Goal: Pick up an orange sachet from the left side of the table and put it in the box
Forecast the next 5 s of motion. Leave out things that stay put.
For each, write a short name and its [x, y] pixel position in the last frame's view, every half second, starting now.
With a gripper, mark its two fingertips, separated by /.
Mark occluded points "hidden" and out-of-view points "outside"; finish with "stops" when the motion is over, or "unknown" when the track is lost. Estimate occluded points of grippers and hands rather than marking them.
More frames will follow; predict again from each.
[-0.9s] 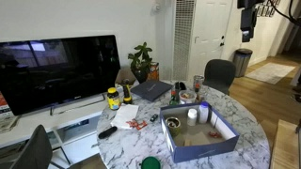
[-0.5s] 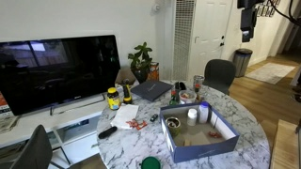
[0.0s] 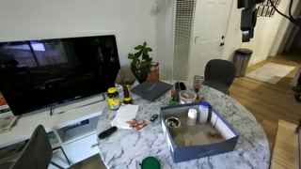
gripper: [250, 38]/[246, 42] [244, 40]/[241, 44] [193, 54]/[188, 62] [173, 61]/[167, 69] [173, 60]/[167, 68] [165, 76]/[158, 84] [160, 98]/[155, 108] [155, 99]/[148, 108] [150, 109]/[142, 115] [147, 118]/[144, 120] [146, 119]/[141, 122]

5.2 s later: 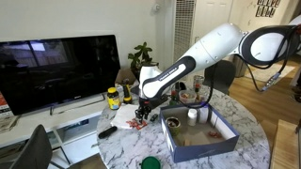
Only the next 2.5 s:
orange sachet: [141, 125] [141, 125] [141, 126] [138, 109] [154, 97] [174, 96]
gripper: [146, 119]/[141, 122] [147, 121]/[144, 123] [145, 122]/[145, 122] [139, 102]/[139, 102] [157, 88]/[157, 88] [185, 94]/[185, 95]

